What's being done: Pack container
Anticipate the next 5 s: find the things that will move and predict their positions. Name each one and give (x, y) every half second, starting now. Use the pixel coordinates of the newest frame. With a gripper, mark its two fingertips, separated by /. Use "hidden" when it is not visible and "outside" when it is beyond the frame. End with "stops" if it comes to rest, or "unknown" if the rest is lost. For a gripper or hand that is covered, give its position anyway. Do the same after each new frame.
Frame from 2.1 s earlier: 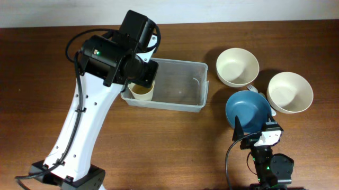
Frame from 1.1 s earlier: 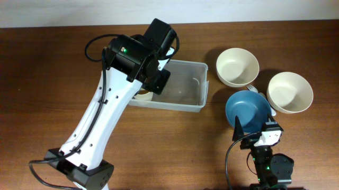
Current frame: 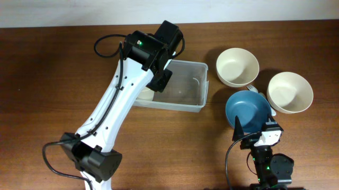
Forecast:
robot's left gripper: (147, 80)/(154, 84) (147, 80)/(154, 83) (149, 68)/(158, 72) (80, 58)/(108, 55) (8, 77)/(45, 59) (10, 86)/(43, 65) stops
robot's right gripper: (237, 117)/(265, 114) (237, 117)/(265, 114) (237, 117)/(265, 114) (237, 117)/(265, 114) (237, 117)/(265, 114) (237, 117)/(265, 114) (237, 117)/(265, 114) (242, 117)/(273, 111) (252, 89)/(285, 82) (261, 89)/(288, 100) (253, 113)/(273, 125)

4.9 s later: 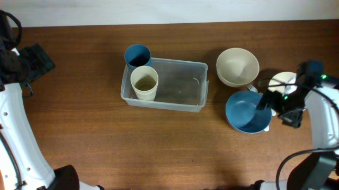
blue bowl: (248, 111) (248, 111) (247, 111) (244, 113) (239, 117) (241, 108) (240, 89) (202, 84) (185, 85) (183, 83) (178, 86)
robot's right gripper: (256, 109)/(279, 122) (249, 117)/(265, 127) (250, 125)/(257, 130) (251, 129)/(254, 131) (251, 130)/(251, 130) (253, 121)/(253, 121) (250, 96)/(250, 96) (214, 84)/(214, 84) (199, 85)/(199, 85) (196, 82)/(196, 82) (190, 83)/(190, 83)

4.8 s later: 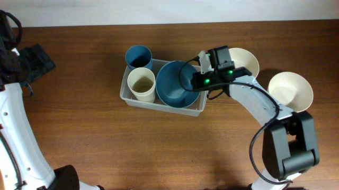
blue bowl: (179, 84) (177, 88) (177, 87) (177, 87) (177, 87) (177, 87) (177, 87) (177, 87) (175, 90) (173, 93) (173, 93)
cream bowl: (237, 68) (237, 68) (237, 68) (237, 68) (237, 68) (237, 68) (235, 67) (232, 66) (227, 68) (222, 71) (241, 66)
robot's right gripper: (191, 83)/(191, 83) (180, 82)/(196, 80) (180, 84)/(197, 81) (185, 72)/(208, 70) (230, 66)/(252, 72) (234, 73)/(256, 80) (233, 76)/(252, 83) (232, 82)/(244, 87) (237, 83)/(238, 83) (237, 83)/(237, 83) (255, 77)/(255, 77)

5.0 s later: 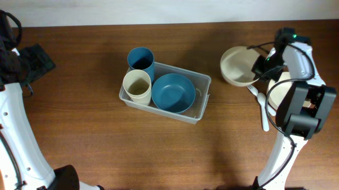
cream bowl: (241, 66) (239, 53) (201, 65) (182, 82) (175, 90) stops
robot's right gripper: (255, 77)/(255, 77) (251, 63)/(251, 63) (215, 67)/(215, 67) (197, 86)/(197, 86) (188, 89)/(195, 87) (188, 89)/(197, 86) (193, 87)/(201, 85) (195, 84)/(198, 83) (194, 86)/(194, 86) stops

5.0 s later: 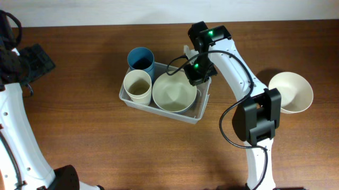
clear plastic container: (165, 91) (165, 91) (165, 91) (165, 91) (166, 90) (168, 87) (169, 85) stops
cream cup: (138, 87) (138, 87) (138, 87) (138, 87) (138, 87) (143, 85) (146, 85) (147, 84) stops
blue bowl: (174, 93) (175, 93) (175, 93) (175, 93) (175, 93) (178, 88) (179, 86) stops
cream bowl: (174, 92) (175, 92) (175, 92) (175, 92) (175, 91) (179, 87) (180, 85) stops
robot's right gripper: (193, 85)/(193, 85) (193, 89)/(193, 89) (193, 83)/(193, 83) (200, 79)/(200, 79) (200, 80)/(200, 80) (205, 74)/(205, 74) (205, 67)/(205, 67) (202, 57)/(218, 53) (231, 51)/(250, 53) (283, 79)/(301, 89) (294, 103)/(306, 117)

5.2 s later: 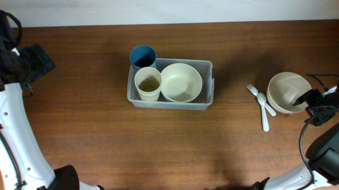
cream bowl: (290, 93) (284, 93) (279, 94) (275, 93) (280, 82) (255, 52) (199, 67) (188, 75) (181, 77) (181, 80) (181, 81)
white plastic fork: (261, 100) (258, 102) (255, 104) (253, 105) stops
white plastic spoon: (263, 111) (260, 114) (258, 117) (255, 119) stops
robot's right gripper: (294, 105)/(304, 119) (290, 103)/(296, 111) (283, 105)/(289, 112) (286, 109)/(286, 109) (291, 97)/(291, 97) (264, 63)/(264, 63) (215, 69)/(215, 69) (205, 76)/(205, 76) (193, 76)/(203, 76) (194, 77)/(206, 76) (224, 69)/(224, 69)

